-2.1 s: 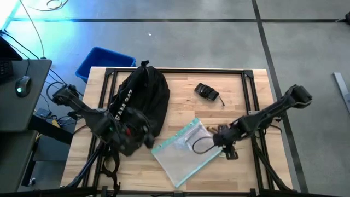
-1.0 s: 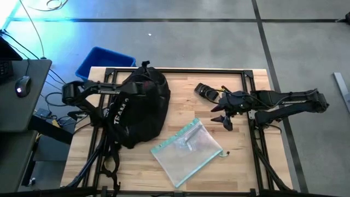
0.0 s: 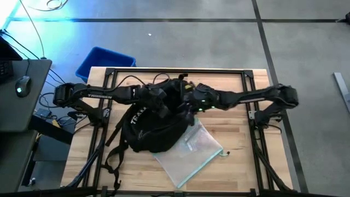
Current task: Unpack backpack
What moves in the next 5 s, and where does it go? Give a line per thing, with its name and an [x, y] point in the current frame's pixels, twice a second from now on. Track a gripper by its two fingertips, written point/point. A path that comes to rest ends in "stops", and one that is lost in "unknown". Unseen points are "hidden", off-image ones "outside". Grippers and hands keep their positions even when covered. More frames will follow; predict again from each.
black backpack: [158, 116] [158, 115] [157, 114] [158, 113] [159, 112] [159, 111] stops
translucent mesh pouch with teal trim: [187, 152] [187, 152] [187, 152] [187, 152] [187, 152] [187, 152] [187, 152] [186, 152] [185, 153] [186, 146] [182, 117]
robot's left gripper: [170, 111]/[170, 112] [145, 101]/[145, 101] [138, 100]/[138, 100] [155, 98]/[155, 98] [142, 88]/[142, 88] [142, 92]/[142, 92] [161, 151]/[161, 151] [176, 157]/[176, 157] [180, 151]/[180, 151] [181, 151]/[181, 151] [168, 118]/[168, 118]
robot's right gripper: [176, 115]/[176, 110] [186, 123]/[186, 123] [181, 115]/[181, 115] [179, 101]/[179, 101] [185, 92]/[185, 92] [200, 101]/[202, 99] [211, 132]/[214, 128] [206, 138]/[209, 135] [194, 146]/[196, 144] [204, 144]/[204, 144] [193, 102]/[193, 102]

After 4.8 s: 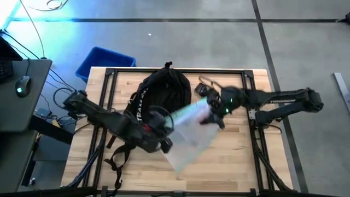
black backpack: [158, 108] [158, 108] [156, 111] [150, 117] [143, 124] stops
translucent mesh pouch with teal trim: [186, 132] [176, 95] [167, 100] [156, 109] [147, 117] [146, 118] [147, 118] [148, 118] stops
robot's left gripper: [174, 130]/[174, 130] [154, 109]/[154, 109] [142, 107]/[142, 107] [145, 105]/[145, 105] [147, 110]/[148, 110] [147, 111]/[147, 111] [150, 108]/[150, 108] [165, 96]/[165, 96] [172, 95]/[173, 99] [157, 105]/[157, 106] [167, 91]/[167, 94]
robot's right gripper: [201, 126]/[201, 126] [184, 86]/[184, 86] [165, 89]/[165, 89] [159, 100]/[159, 100] [153, 107]/[153, 107] [154, 103]/[153, 99] [164, 100]/[163, 95] [173, 89]/[172, 85] [185, 98]/[184, 95] [176, 105]/[175, 101] [178, 102]/[177, 97]

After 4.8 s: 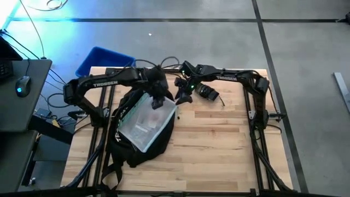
black backpack: [142, 125] [140, 126] [139, 127] [138, 128] [141, 127] [140, 128] [140, 129] [140, 130] [147, 130] [155, 130] [157, 128]
translucent mesh pouch with teal trim: [147, 120] [145, 122] [143, 125] [140, 127] [136, 124] [134, 121] [134, 122] [134, 122] [142, 127] [150, 128] [152, 122]
robot's left gripper: [164, 99]/[164, 100] [164, 95]/[165, 100] [156, 105]/[156, 105] [147, 110]/[147, 110] [138, 113]/[138, 113] [137, 113]/[137, 113] [137, 114]/[137, 114] [138, 114]/[138, 114] [140, 117]/[140, 117] [149, 118]/[149, 118] [153, 112]/[154, 113]
robot's right gripper: [175, 105]/[175, 100] [181, 104]/[180, 99] [170, 96]/[172, 90] [163, 99]/[166, 95] [170, 101]/[170, 101] [182, 93]/[182, 93] [170, 103]/[170, 101] [160, 107]/[162, 101] [161, 105]/[161, 104] [164, 93]/[164, 93] [172, 95]/[172, 95]

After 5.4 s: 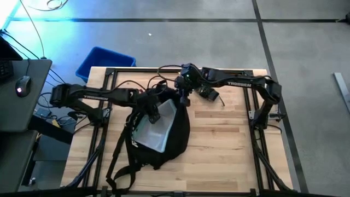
black backpack: [158, 127] [160, 126] [158, 125] [158, 125] [157, 125] [156, 124] [149, 120] [144, 116] stops
translucent mesh pouch with teal trim: [155, 125] [157, 126] [155, 120] [155, 120] [154, 121] [153, 120] [147, 115] [143, 111] stops
robot's left gripper: [157, 110]/[159, 114] [155, 117]/[158, 121] [143, 98]/[146, 101] [164, 120]/[166, 124] [162, 124]/[165, 127] [158, 121]/[161, 124] [151, 114]/[154, 117] [156, 116]/[158, 120] [148, 127]/[151, 131] [150, 126]/[152, 129] [143, 126]/[146, 129]
robot's right gripper: [173, 94]/[173, 94] [175, 88]/[175, 83] [178, 118]/[174, 110] [178, 128]/[175, 121] [178, 125]/[175, 120] [178, 124]/[178, 124] [189, 125]/[189, 125] [176, 133]/[175, 132] [166, 134]/[163, 126] [164, 136]/[162, 129] [168, 135]/[168, 135]

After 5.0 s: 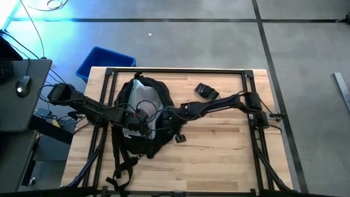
black backpack: [144, 116] [144, 119] [146, 122] [146, 122] [147, 122] [151, 122] [153, 122] [153, 122] [154, 121] [157, 119] [160, 118]
translucent mesh pouch with teal trim: [142, 111] [144, 115] [145, 117] [145, 118] [147, 118] [150, 118] [152, 117] [153, 117] [155, 117] [159, 115] [162, 114]
robot's left gripper: [143, 126]/[146, 129] [150, 136]/[152, 140] [152, 116]/[154, 119] [150, 101]/[152, 102] [154, 101]/[155, 101] [158, 103]/[159, 104] [153, 103]/[154, 104] [137, 100]/[141, 105] [137, 104]/[138, 105] [140, 87]/[140, 87] [148, 88]/[148, 88]
robot's right gripper: [168, 135]/[168, 135] [175, 143]/[175, 143] [163, 100]/[164, 99] [158, 96]/[161, 89] [167, 95]/[167, 95] [172, 100]/[172, 100] [173, 97]/[173, 97] [174, 98]/[174, 98] [177, 100]/[177, 100] [181, 101]/[181, 101] [182, 89]/[183, 84]

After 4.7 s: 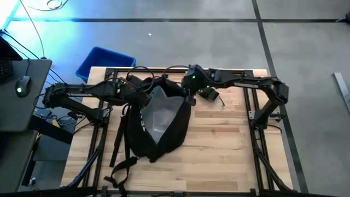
black power adapter with cable: [207, 92] [207, 92] [207, 92] [207, 92] [207, 92] [205, 94] [200, 96] [199, 95] [199, 94] [188, 98] [170, 105]
robot's left gripper: [142, 87]/[142, 87] [146, 91]/[146, 91] [129, 91]/[131, 92] [163, 71]/[166, 74] [199, 93]/[200, 94] [197, 105]/[198, 106] [196, 108]/[197, 109] [192, 100]/[192, 101] [194, 107]/[194, 107] [191, 92]/[191, 92] [157, 82]/[157, 82]
robot's right gripper: [181, 92]/[181, 91] [181, 93]/[183, 86] [199, 85]/[202, 79] [213, 78]/[217, 75] [211, 88]/[215, 87] [208, 100]/[212, 98] [201, 105]/[204, 103] [199, 101]/[203, 101] [195, 105]/[197, 104] [201, 92]/[201, 92] [172, 106]/[172, 106]

